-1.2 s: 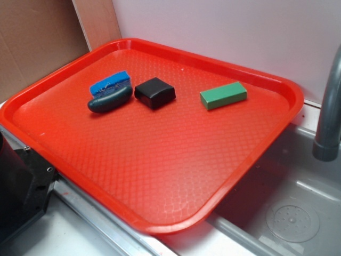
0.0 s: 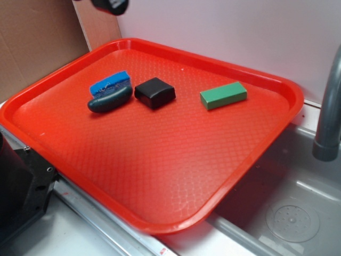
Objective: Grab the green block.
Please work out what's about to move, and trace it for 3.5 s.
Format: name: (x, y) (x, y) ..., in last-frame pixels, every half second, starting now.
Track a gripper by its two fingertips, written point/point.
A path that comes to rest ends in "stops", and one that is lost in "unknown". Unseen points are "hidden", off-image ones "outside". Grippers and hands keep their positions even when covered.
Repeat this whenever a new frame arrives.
green block: (224, 95) (224, 95) (224, 95) (224, 95) (225, 97) (180, 66) (134, 36) (97, 12)
robot's right gripper: outside/(122, 8) (164, 36)/(192, 51) (197, 66)/(222, 85) (205, 88)/(228, 110) (215, 90)/(233, 107) (191, 66)/(207, 81) (140, 17)/(160, 27) (86, 15)/(108, 24)

